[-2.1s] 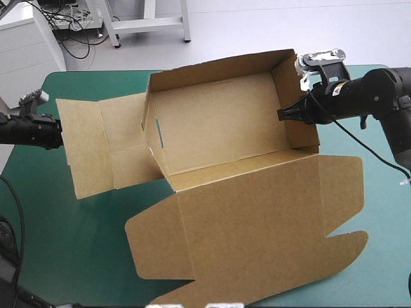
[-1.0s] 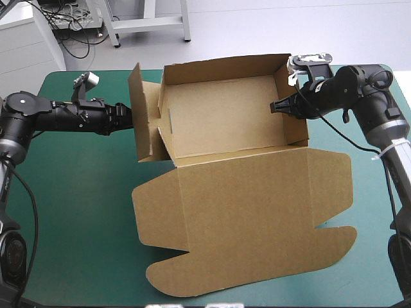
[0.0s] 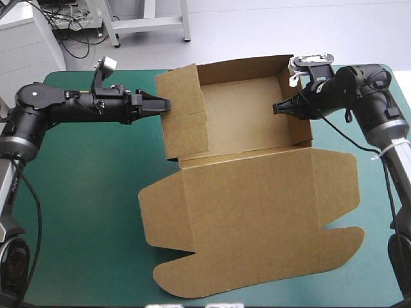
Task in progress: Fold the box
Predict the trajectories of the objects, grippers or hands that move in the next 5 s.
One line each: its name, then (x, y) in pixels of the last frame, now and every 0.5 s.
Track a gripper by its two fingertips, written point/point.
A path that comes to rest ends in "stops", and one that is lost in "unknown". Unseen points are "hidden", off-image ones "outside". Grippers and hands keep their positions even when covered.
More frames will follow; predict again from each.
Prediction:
brown cardboard box: (243, 176) (244, 178) (244, 180) (244, 179) (243, 178) (238, 189) (230, 207) (225, 215) (224, 218) (226, 218) (228, 218)
left gripper: (170, 103)/(170, 108) (177, 114)/(176, 118) (183, 126)/(181, 129) (183, 127)/(178, 130) (181, 126)/(173, 128) (179, 132)/(171, 134) (177, 143)/(171, 143) (179, 149)/(168, 147) (183, 152)/(164, 146) (174, 137)/(155, 130) (166, 123)/(145, 114)
right gripper: (288, 112)/(295, 112) (287, 113)/(293, 113) (285, 114)/(291, 114) (284, 114)/(291, 114) (284, 114)/(290, 114) (281, 126)/(287, 125) (276, 145)/(282, 143) (269, 155)/(284, 152) (262, 158)/(289, 154) (267, 145)/(296, 144) (272, 133)/(303, 133)

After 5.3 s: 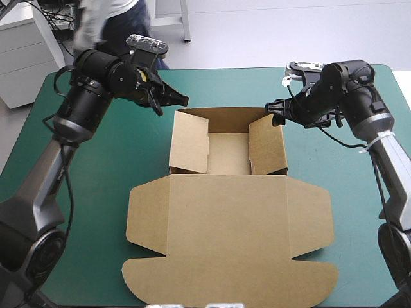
brown cardboard box: (229, 218) (229, 218) (229, 218) (229, 218) (242, 199) (272, 171) (304, 173) (336, 174) (354, 175) stops
left gripper: (161, 114)/(140, 105) (137, 156)/(123, 150) (113, 197)/(106, 195) (98, 226)/(94, 226) (97, 230)/(93, 230) (97, 231)/(93, 231) (98, 234)/(94, 233) (99, 237)/(95, 236) (100, 237)/(96, 236) (100, 235)/(96, 234) (99, 231)/(95, 231)
right gripper: (275, 125)/(308, 127) (271, 135)/(302, 137) (268, 146)/(297, 148) (270, 152)/(289, 153) (288, 136)/(295, 134) (319, 115)/(327, 115) (350, 122)/(359, 125) (380, 128)/(392, 135) (396, 131)/(410, 140) (392, 131)/(410, 137) (380, 138)/(399, 142)

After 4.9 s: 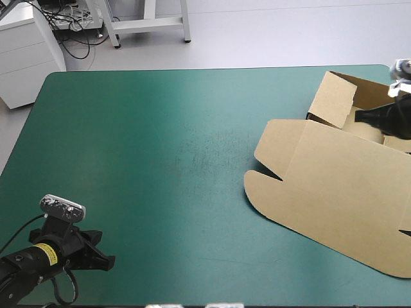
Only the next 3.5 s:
left gripper: (101, 233)/(97, 232) (91, 226)/(87, 225) (77, 235)/(73, 233) (79, 241)/(74, 239) stops
right gripper: (388, 130)/(410, 135) (349, 169)/(355, 169) (351, 210)/(356, 208) (350, 230)/(355, 228) (352, 233)/(358, 231) stops

